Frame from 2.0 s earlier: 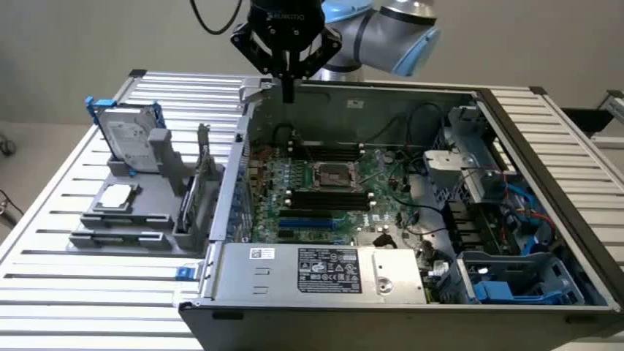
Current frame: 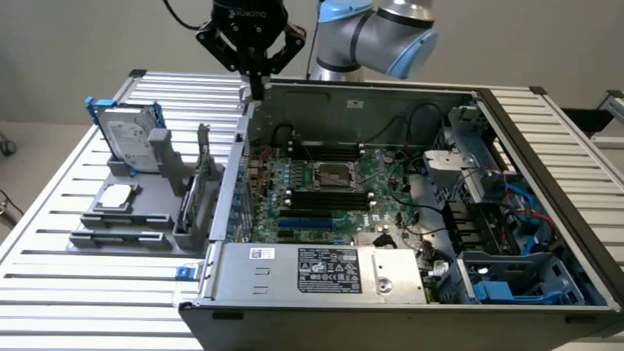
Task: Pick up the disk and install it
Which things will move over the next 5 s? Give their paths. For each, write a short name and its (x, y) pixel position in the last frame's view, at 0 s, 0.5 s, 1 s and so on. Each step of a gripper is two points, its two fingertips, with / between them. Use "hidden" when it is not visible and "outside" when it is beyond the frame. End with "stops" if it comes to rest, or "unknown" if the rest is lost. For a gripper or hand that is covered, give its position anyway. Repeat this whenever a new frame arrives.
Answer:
gripper: (262, 103)/(262, 103) (246, 102)/(246, 102) (230, 100)/(230, 100) (215, 96)/(215, 96) (200, 92)/(200, 92) (186, 89)/(186, 89) (171, 87)/(171, 87) (157, 88)/(157, 88) (143, 90)/(143, 90) (129, 90)/(129, 90) (115, 90)/(114, 90)

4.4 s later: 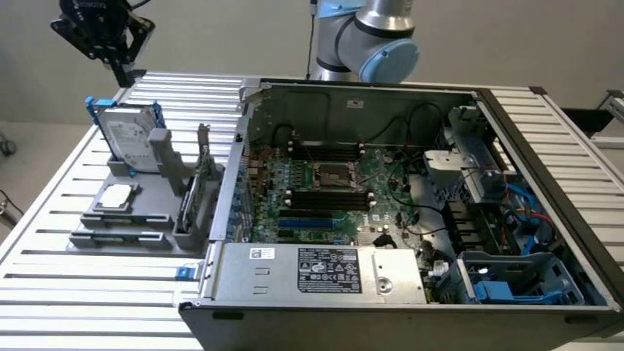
gripper: (132, 90)/(132, 90) (117, 90)/(117, 90) (105, 89)/(104, 89) stops

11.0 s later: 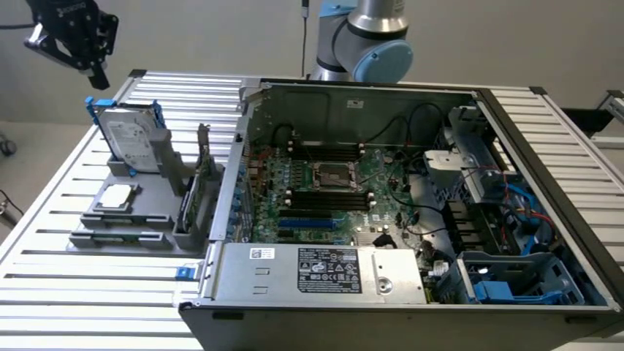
gripper: (105, 93)/(105, 93) (105, 92)/(105, 93) (105, 92)/(105, 93) (105, 92)/(105, 92) (105, 92)/(105, 92) (104, 92)/(104, 92) (103, 92)/(103, 92) (102, 92)/(101, 92) (100, 91)/(99, 92) (104, 86)/(95, 96) (106, 84)/(93, 100)

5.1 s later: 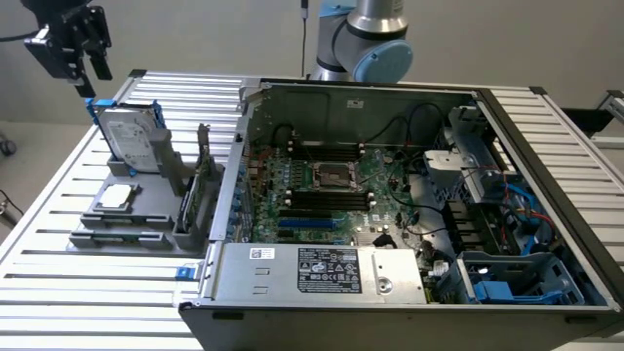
gripper: (107, 84)/(93, 101) (109, 89)/(95, 107) (111, 94)/(98, 112) (114, 99)/(100, 116) (116, 103)/(103, 121) (117, 107)/(105, 125) (119, 112)/(108, 130) (121, 116)/(110, 134) stops

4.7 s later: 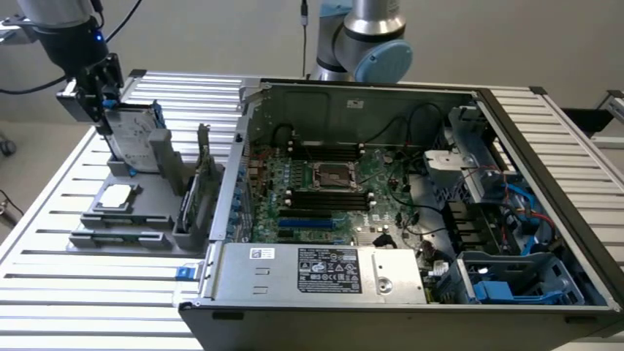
hard disk in blue caddy: (132, 137) (132, 137) (132, 137) (132, 137) (132, 137) (132, 137) (133, 137) (133, 137) (131, 133) (129, 128) (127, 123)
gripper: (121, 119)/(110, 137) (121, 119)/(111, 138) (121, 122)/(113, 136) (121, 123)/(113, 136) (120, 125)/(114, 134) (119, 127)/(114, 135) (118, 127)/(114, 136) (118, 127)/(114, 136) (118, 127)/(113, 135) (116, 122)/(111, 130) (111, 112)/(106, 121)

